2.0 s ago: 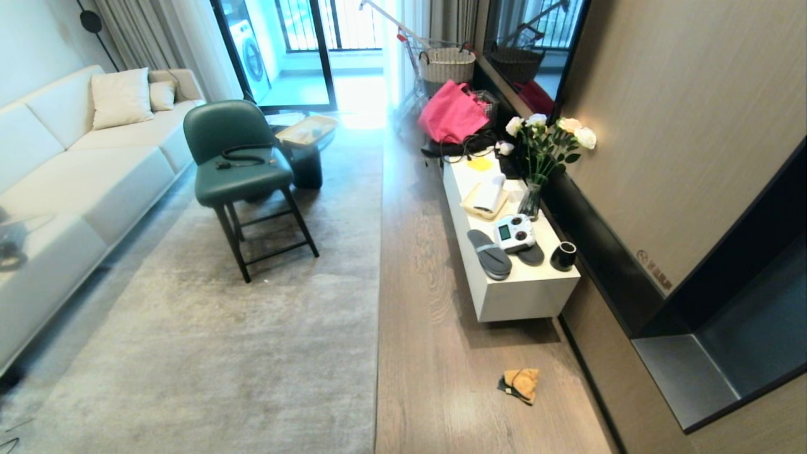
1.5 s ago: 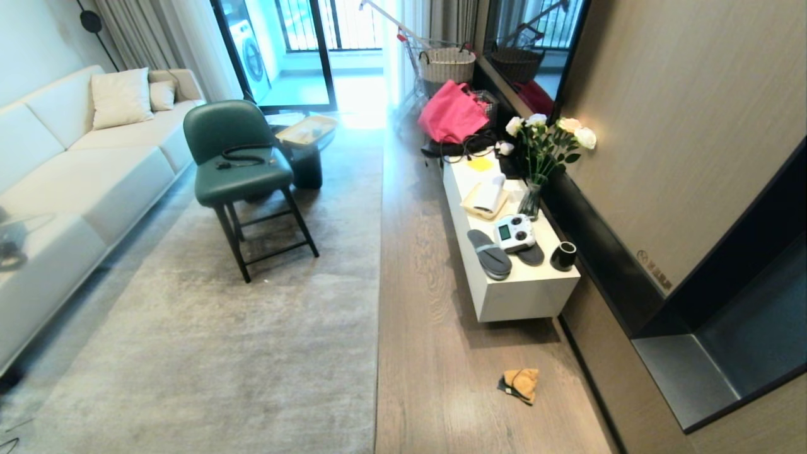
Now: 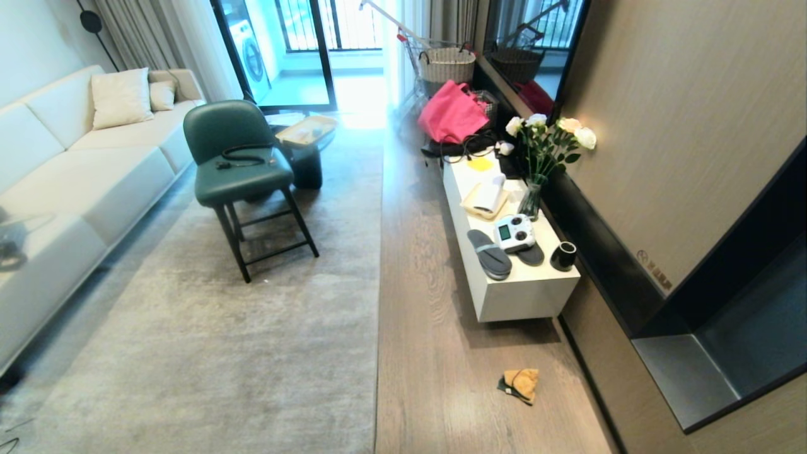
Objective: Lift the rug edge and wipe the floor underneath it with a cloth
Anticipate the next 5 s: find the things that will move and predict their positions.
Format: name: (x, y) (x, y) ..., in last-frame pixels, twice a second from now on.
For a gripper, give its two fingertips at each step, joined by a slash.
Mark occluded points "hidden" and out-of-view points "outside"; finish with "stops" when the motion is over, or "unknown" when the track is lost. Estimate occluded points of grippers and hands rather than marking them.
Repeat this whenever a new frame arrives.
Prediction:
orange and gray cloth: (520, 385) (520, 385) (521, 382) (522, 380) (524, 377) (527, 372) (530, 367) (535, 357) (540, 347) (544, 339) (545, 336)

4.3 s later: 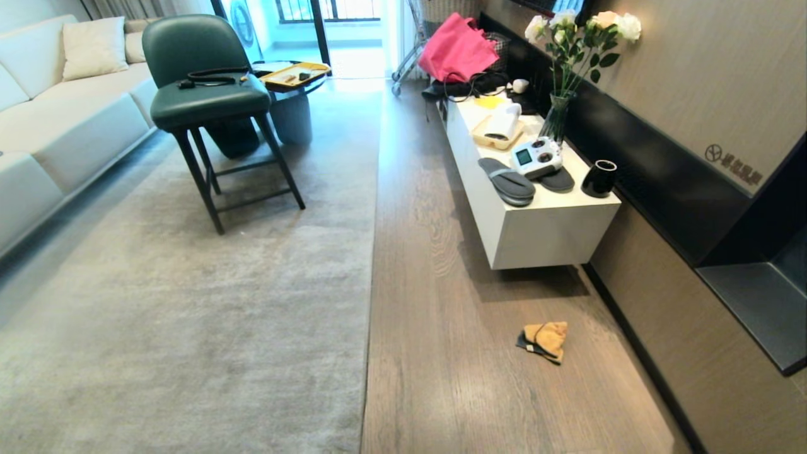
orange and gray cloth: (543, 340) (545, 337) (546, 334) (547, 332) (547, 332) (547, 332) (549, 329) (553, 310) (558, 291) (564, 272) (572, 254)

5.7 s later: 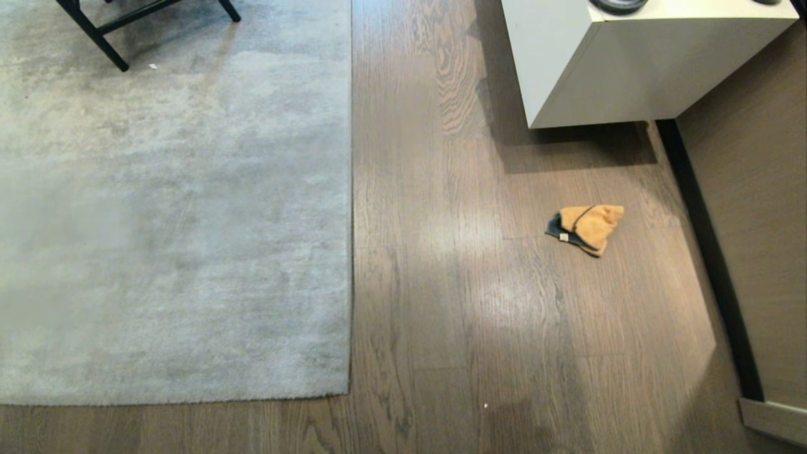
orange and gray cloth: (586, 227) (600, 208) (618, 186) (641, 165) (667, 144) stops

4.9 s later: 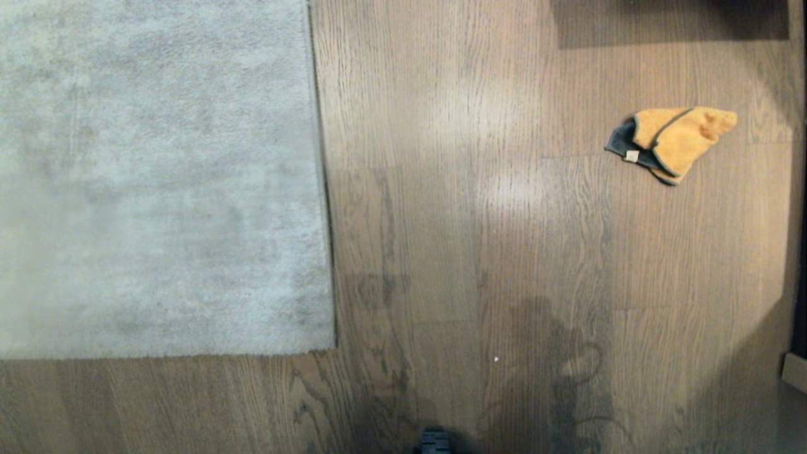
robot's right gripper: outside outside outside (773, 262)/(775, 261) (696, 201)/(734, 195) (675, 168)/(735, 165) (688, 135)/(760, 139) (693, 129)/(767, 133) (680, 133)/(749, 142) (667, 136)/(732, 145) (655, 143)/(717, 152)

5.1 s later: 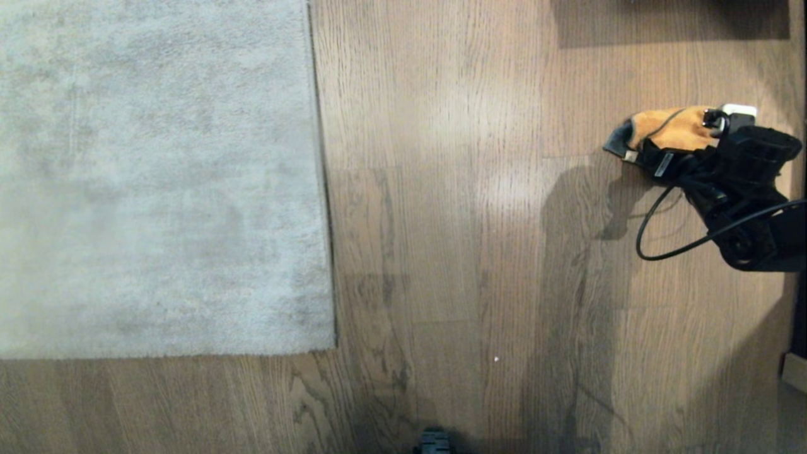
orange and gray cloth: (667, 143) (666, 143) (670, 145) (670, 151) (690, 157) (711, 164) (730, 180) (754, 205) (775, 240) (793, 296) (801, 368)
robot's right gripper: (653, 143)/(715, 152) (658, 144)/(701, 150) (674, 147)/(682, 148) (677, 150)/(685, 151) (699, 157)/(708, 158) (717, 167)/(727, 168) (738, 181)/(749, 182) (763, 205)/(775, 206) (797, 225)/outside outside outside

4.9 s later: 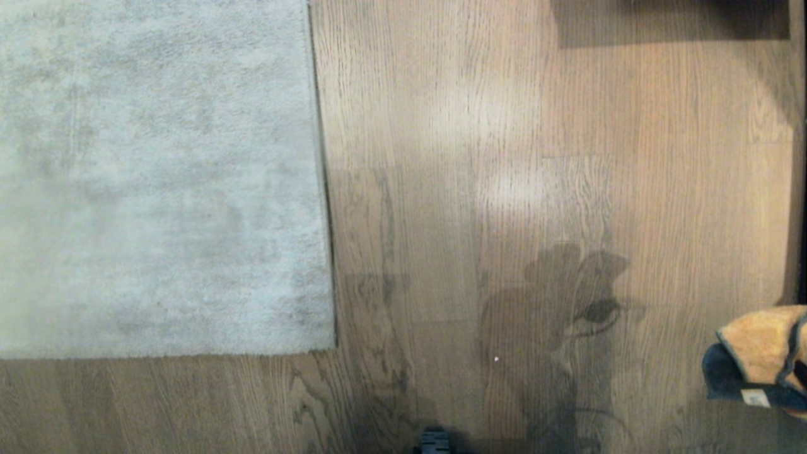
orange and gray cloth: (801, 362) (805, 410) (806, 442) (806, 453) stops

